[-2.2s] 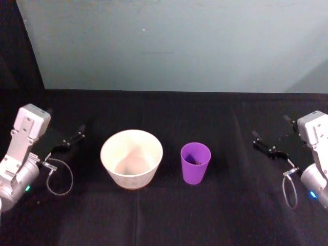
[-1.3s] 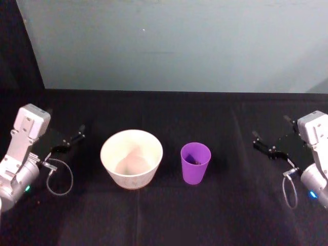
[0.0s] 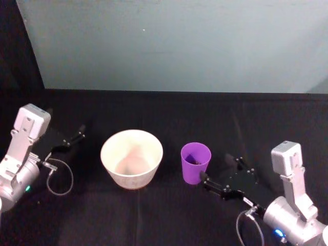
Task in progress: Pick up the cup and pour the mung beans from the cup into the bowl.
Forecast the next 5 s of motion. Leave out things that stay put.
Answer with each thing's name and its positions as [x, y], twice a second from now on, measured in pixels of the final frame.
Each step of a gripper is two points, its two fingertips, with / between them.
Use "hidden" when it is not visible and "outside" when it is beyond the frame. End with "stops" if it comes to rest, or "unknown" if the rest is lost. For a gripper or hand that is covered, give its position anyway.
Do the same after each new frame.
purple cup: [195, 163] [195, 163] [195, 163] [195, 161] [197, 149] [199, 139] stops
green mung beans: [194, 168] [194, 168] [194, 168] [194, 167] [196, 156] [198, 146] stops
robot's right gripper: [200, 172]/[226, 156] [184, 170]/[208, 152] [176, 165]/[200, 146] [179, 162]/[197, 149] [182, 149]/[200, 135] [184, 135]/[203, 122] stops

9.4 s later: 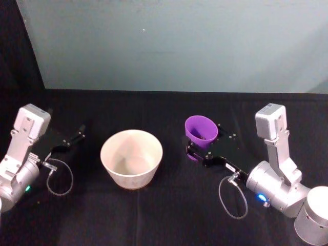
purple cup: [200, 137] [200, 137] [200, 137] [200, 137] [197, 135] [192, 128] [185, 122] [176, 118] [167, 119] [163, 121] [160, 123]
green mung beans: [199, 144] [199, 144] [199, 144] [199, 144] [197, 142] [193, 135] [187, 129] [180, 125] [173, 124] [170, 127] [167, 129]
robot's right gripper: [184, 136]/[202, 123] [184, 136]/[202, 123] [184, 136]/[202, 123] [184, 136]/[202, 123] [182, 137]/[201, 122] [175, 131]/[194, 115] [170, 123]/[188, 106] [164, 120]/[180, 101] [155, 127]/[169, 105] [150, 132]/[162, 108] [151, 133]/[161, 108]

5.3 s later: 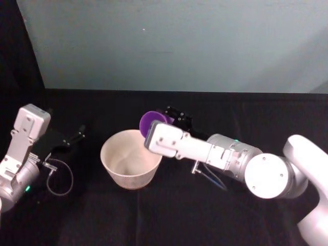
purple cup: [158, 126] [156, 126] [154, 128] [154, 131] [154, 132] [153, 132] stops
green mung beans: [165, 131] [162, 132] [161, 133] [160, 136] [158, 137] [156, 137] [154, 138] [152, 138] [151, 139] [149, 139] [146, 142]
robot's right gripper: [148, 138]/[156, 113] [145, 139]/[149, 113] [146, 139]/[147, 113] [146, 142]/[145, 117] [146, 143]/[144, 118] [145, 143]/[141, 119] [147, 144]/[141, 120] [147, 143]/[140, 120] [147, 142]/[139, 120] stops

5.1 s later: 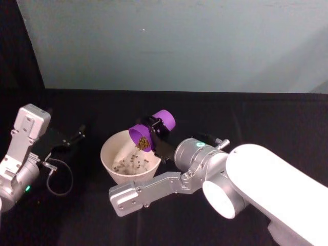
purple cup: [151, 131] [151, 131] [151, 131] [148, 134] [148, 133] [147, 131] [147, 130] [150, 122] [155, 121] [159, 119] [167, 118]
green mung beans: [146, 142] [140, 150] [135, 158] [132, 163] stops
robot's right gripper: [147, 143]/[137, 122] [147, 144]/[137, 123] [146, 144]/[135, 124] [145, 146]/[133, 127] [144, 144]/[132, 125] [145, 143]/[131, 126] [145, 141]/[129, 126] [146, 134]/[136, 114] [148, 129]/[142, 106] [150, 130]/[147, 105] [158, 125]/[161, 99]

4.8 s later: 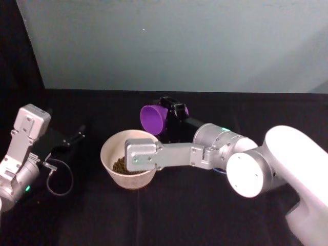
purple cup: [162, 118] [175, 119] [188, 120] [200, 123] [196, 132] [192, 139] [192, 142] [192, 146] [192, 152] stops
robot's right gripper: [154, 128]/[155, 102] [165, 121]/[173, 95] [174, 122]/[189, 103] [188, 124]/[207, 111] [180, 131]/[199, 121] [177, 135]/[196, 125] [177, 142]/[195, 132] [175, 144]/[197, 131] [180, 129]/[207, 115] [220, 106]/[252, 97] [223, 123]/[255, 114]

